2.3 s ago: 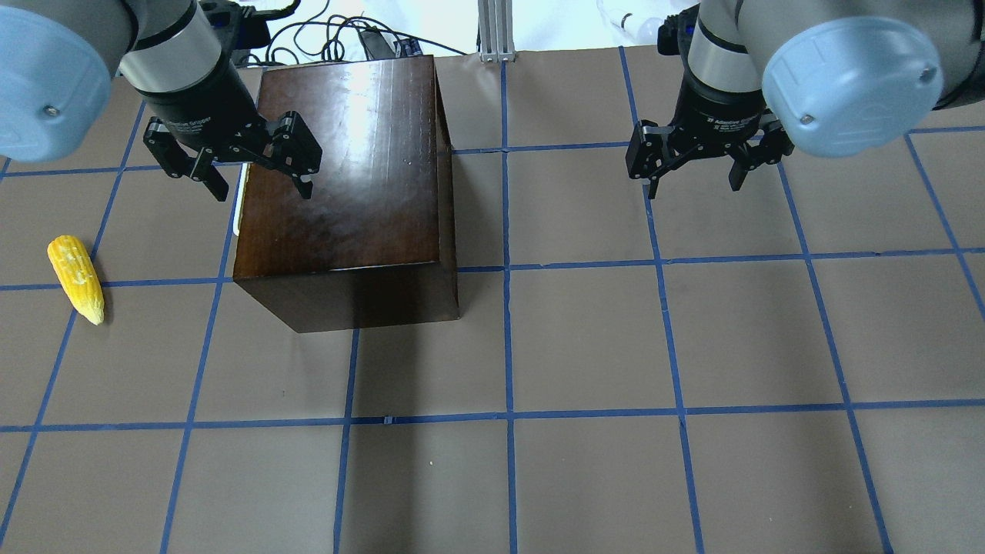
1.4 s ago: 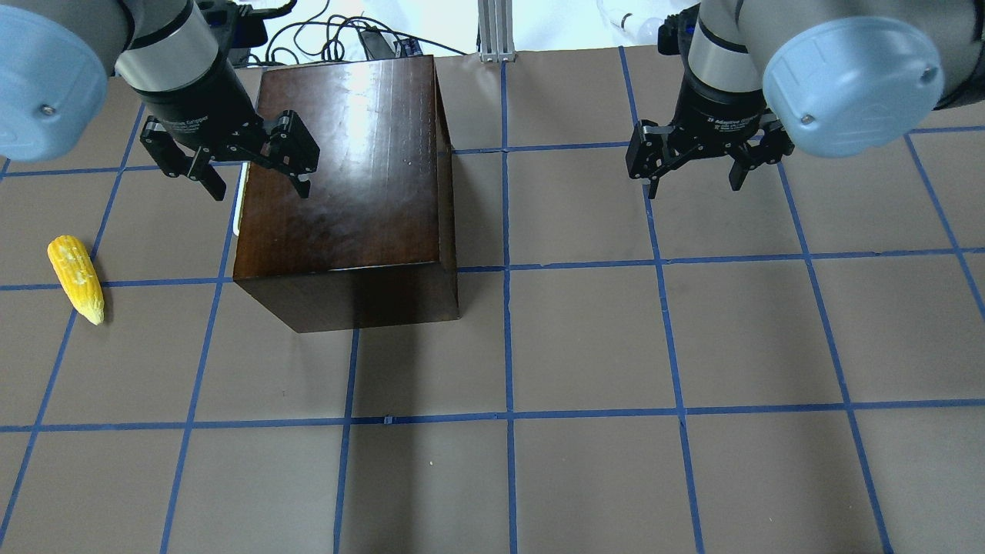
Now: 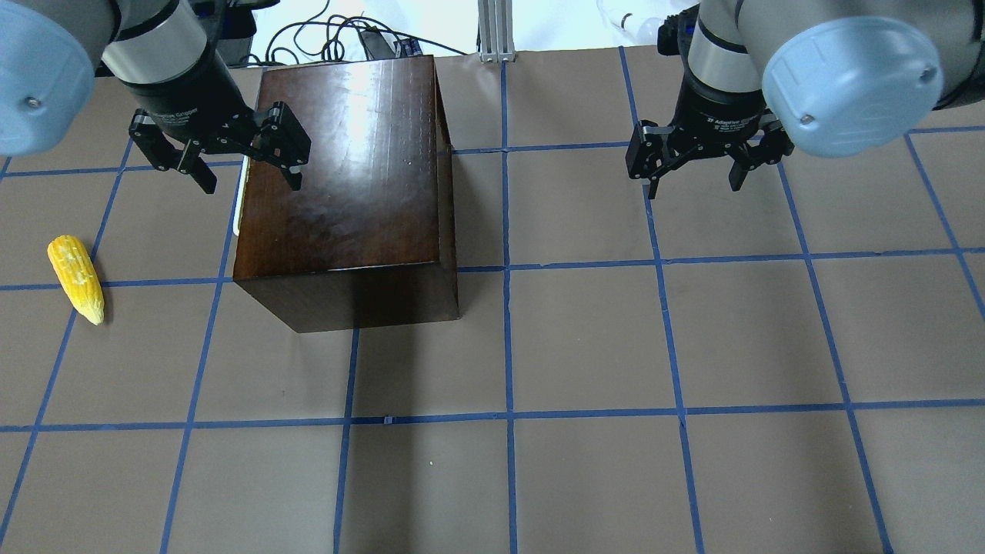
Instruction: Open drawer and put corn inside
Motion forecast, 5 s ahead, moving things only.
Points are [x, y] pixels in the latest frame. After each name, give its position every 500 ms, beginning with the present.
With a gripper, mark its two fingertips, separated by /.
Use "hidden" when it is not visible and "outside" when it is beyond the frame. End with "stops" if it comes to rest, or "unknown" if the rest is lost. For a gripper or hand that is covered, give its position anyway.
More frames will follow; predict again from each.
robot's left gripper: [217, 184]/[295, 181] [218, 175]/[295, 172] [145, 164]/[218, 156] [112, 165]/[172, 157] [141, 183]/[190, 172] [178, 187]/[220, 177] [205, 188]/[244, 179] [216, 196]/[253, 188] [222, 202]/[259, 194] stops

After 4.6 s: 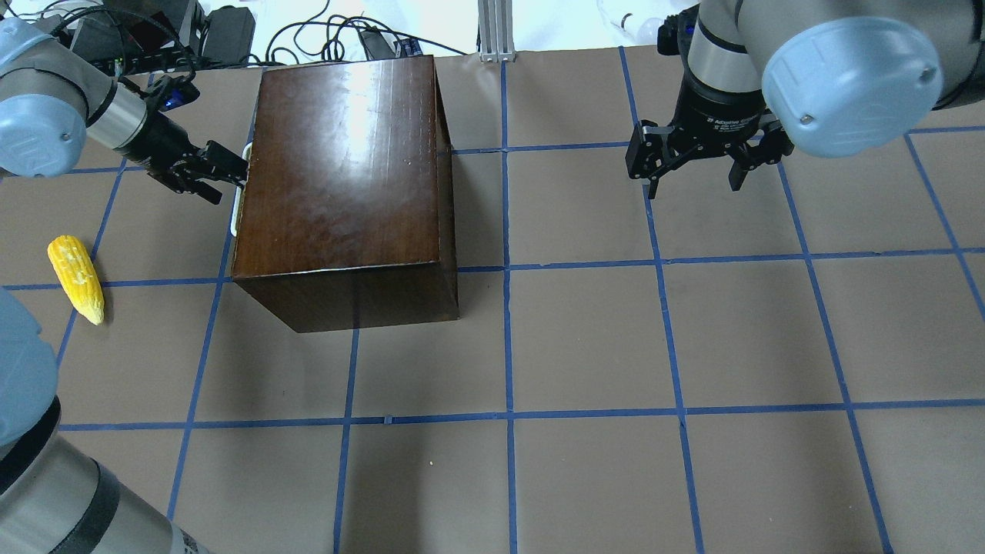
wooden drawer with white handle: [308, 197] [308, 197] [302, 197] [292, 197] [281, 198] [268, 199] [254, 200] [239, 201] [229, 203] stops
robot's left gripper: [224, 200]/[260, 192] [225, 202]/[260, 193] [219, 199]/[254, 192] [206, 200]/[240, 195] [195, 200]/[229, 197] [182, 199]/[215, 196] [166, 199]/[199, 198] [147, 203]/[179, 203] [136, 197]/[167, 199] [100, 186]/[136, 187] [39, 192]/[88, 182]

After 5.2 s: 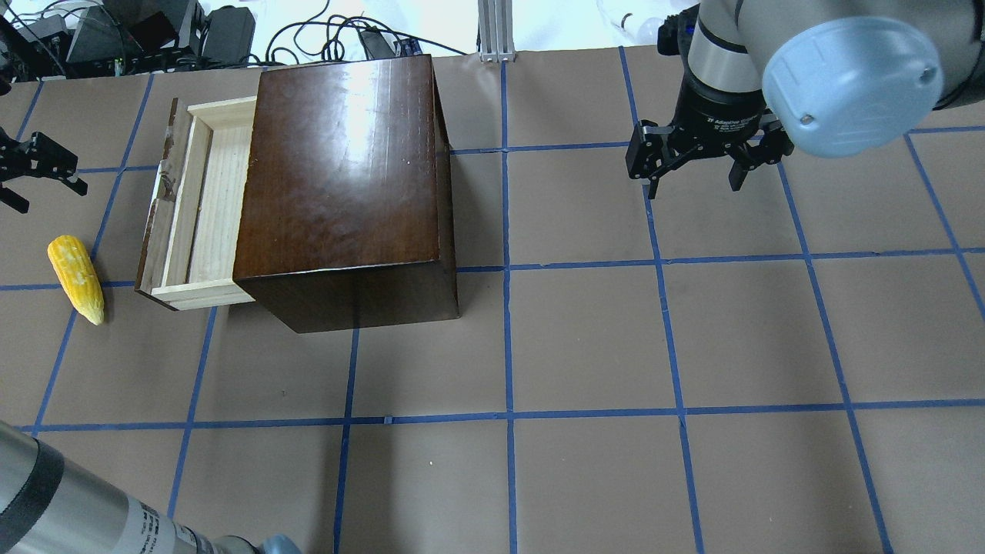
yellow corn cob: [77, 279] [77, 279] [77, 279] [77, 279] [77, 279] [70, 253] [57, 199] [44, 145] [126, 130] [167, 154] [196, 181]
robot's left gripper: [30, 207]/[84, 191] [25, 242]/[84, 217] [33, 262]/[89, 240] [46, 274]/[100, 252] [57, 282]/[98, 265] [59, 272]/[84, 263] [19, 218]/[46, 212] [38, 137]/[57, 135] [128, 124]/[145, 123] [177, 162]/[192, 161] [195, 176]/[210, 175]

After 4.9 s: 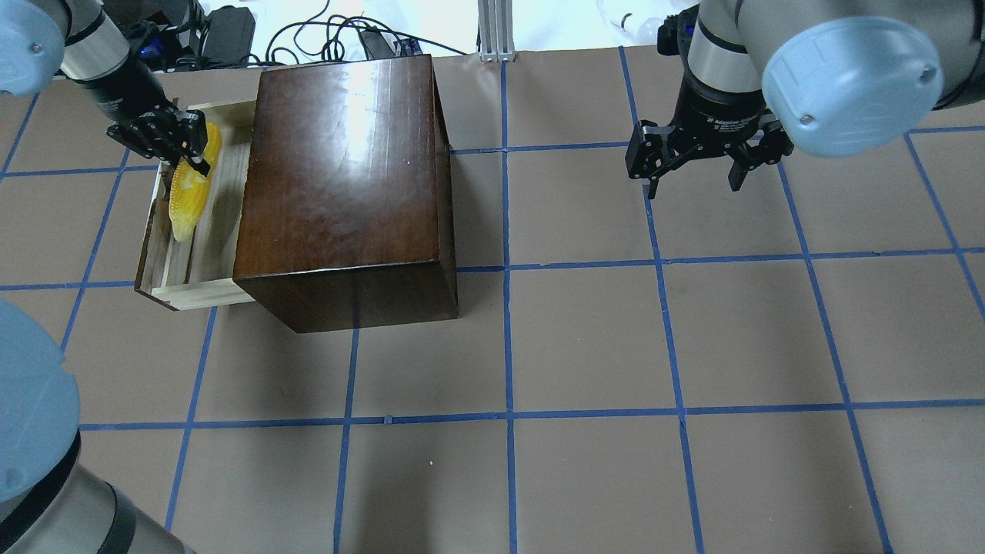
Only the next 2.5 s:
yellow corn cob: [194, 180] [207, 188] [216, 194] stops
robot's left gripper: [193, 175]/[208, 174] [191, 174]/[223, 171] [163, 147]/[217, 143] [167, 113]/[230, 106] [223, 136]/[291, 131] [235, 165]/[306, 161]

